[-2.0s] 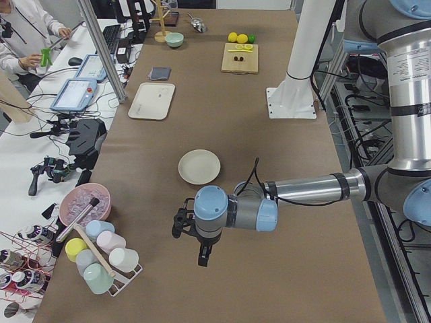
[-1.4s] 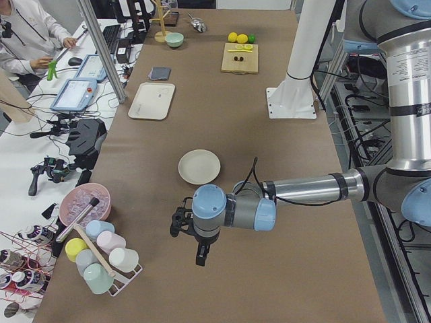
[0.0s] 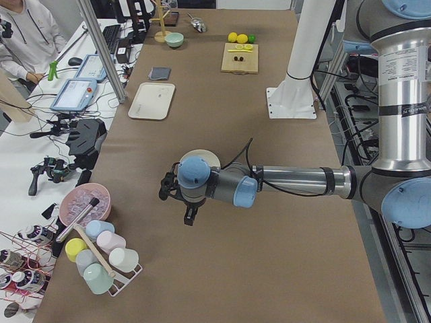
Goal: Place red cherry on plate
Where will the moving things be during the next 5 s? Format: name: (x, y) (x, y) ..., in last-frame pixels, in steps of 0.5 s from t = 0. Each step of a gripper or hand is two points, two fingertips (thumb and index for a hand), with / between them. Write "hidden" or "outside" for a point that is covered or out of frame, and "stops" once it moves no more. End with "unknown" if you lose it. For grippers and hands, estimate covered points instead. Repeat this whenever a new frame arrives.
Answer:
round cream plate: (199, 167) (199, 167) (199, 167) (199, 167) (199, 167) (199, 167) (200, 165) (202, 162) (206, 161) (202, 144) (194, 115)
hand on the left: (42, 74)/(43, 77) (42, 74)/(43, 77) (42, 74)/(43, 77) (42, 74)/(43, 77) (42, 74)/(43, 77) (42, 74)/(43, 77) (42, 74)/(43, 77) (42, 74)/(43, 77) (42, 74)/(43, 77) (43, 69)/(45, 72) (46, 57)/(48, 61)
robot's left gripper: (191, 219)/(198, 196) (193, 201)/(201, 181) (192, 197)/(198, 178) (192, 192)/(197, 173) (193, 194)/(198, 176) (194, 191)/(198, 174) (194, 186)/(197, 173) (198, 180)/(198, 178) (202, 178)/(202, 177) (198, 163)/(198, 162) (190, 131)/(190, 130)

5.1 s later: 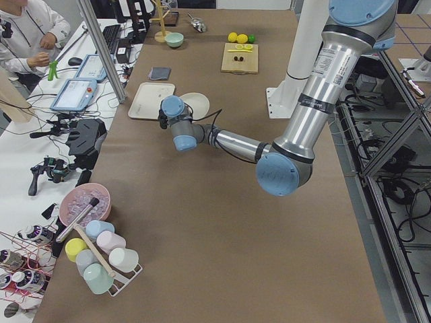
round cream plate: (192, 106) (200, 94) (209, 94) (213, 96) (214, 98) stops
hand on the left: (47, 54)/(49, 57) (67, 42)/(72, 45) (72, 40)/(77, 43) (71, 41)/(76, 43) stops
hand on the right: (42, 44)/(44, 46) (63, 43)/(67, 46) (69, 41)/(75, 43) (68, 40)/(75, 42) (67, 40)/(73, 42) stops
robot's left gripper: (191, 125)/(191, 124) (200, 108)/(199, 107) (210, 107)/(210, 106) (214, 109)/(214, 108) (215, 112)/(215, 110) (214, 116)/(214, 107) (204, 115)/(203, 100) (182, 133)/(183, 116) (172, 164)/(173, 144) (167, 174)/(170, 154) (166, 173)/(169, 152)
robot's right gripper: (214, 4)/outside (214, 4)/outside (215, 4)/outside (216, 4)/outside (218, 5)/outside (218, 5)/outside (216, 4)/outside (218, 0)/outside outside (220, 2)/outside (222, 7)/(220, 4)

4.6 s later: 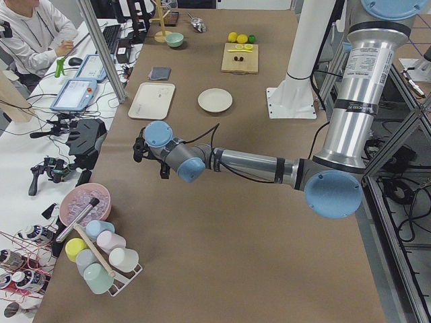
robot's left gripper: (167, 174)/(169, 154) (165, 173)/(168, 152) (163, 169)/(167, 147) (170, 174)/(174, 152) (173, 174)/(176, 152) (173, 174)/(177, 152) (174, 175)/(177, 153) (174, 175)/(177, 153) (174, 174)/(178, 152) (175, 173)/(178, 151) (179, 175)/(183, 153)
robot's right gripper: (220, 3)/outside (222, 8)/(220, 4) (226, 12)/(225, 8) (232, 22)/(232, 17) (234, 36)/(234, 29) (231, 48)/(231, 41) (231, 57)/(231, 49) (234, 61)/(234, 54) (237, 61)/(236, 55) (238, 61)/(238, 56) (238, 60)/(238, 58)

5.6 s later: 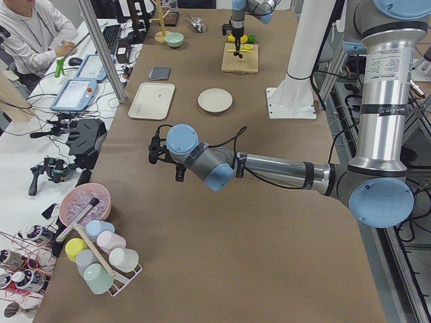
pair of dark red cherries: (238, 55) (234, 56) (230, 57) (227, 60) (224, 74) (221, 86) (217, 94) (217, 96) stops
robot's right gripper: (237, 56)/(237, 55) (232, 49)/(232, 48) (227, 48)/(227, 46) (225, 60)/(225, 58) (224, 72)/(224, 71) (218, 87)/(218, 85) (215, 93)/(215, 92) (213, 97)/(215, 90) (213, 92)/(216, 82) (216, 70)/(218, 62) (213, 44)/(214, 37)

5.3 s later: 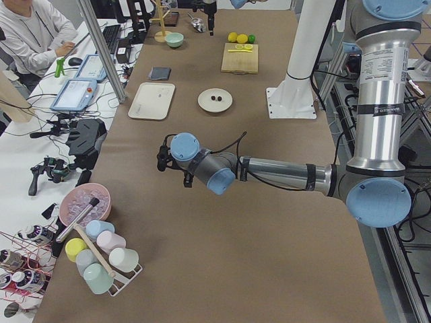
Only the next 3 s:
robot's left gripper: (189, 181)/(192, 160) (187, 206)/(190, 184) (169, 220)/(173, 197) (160, 215)/(165, 191) (176, 227)/(179, 203) (189, 245)/(192, 220) (190, 249)/(194, 224)
robot's right gripper: (212, 36)/(213, 29) (208, 22)/(208, 16) (205, 16)/(205, 10) (204, 13)/(204, 9) (209, 8)/(208, 3) (216, 7)/(216, 3) (218, 8)/(217, 4)

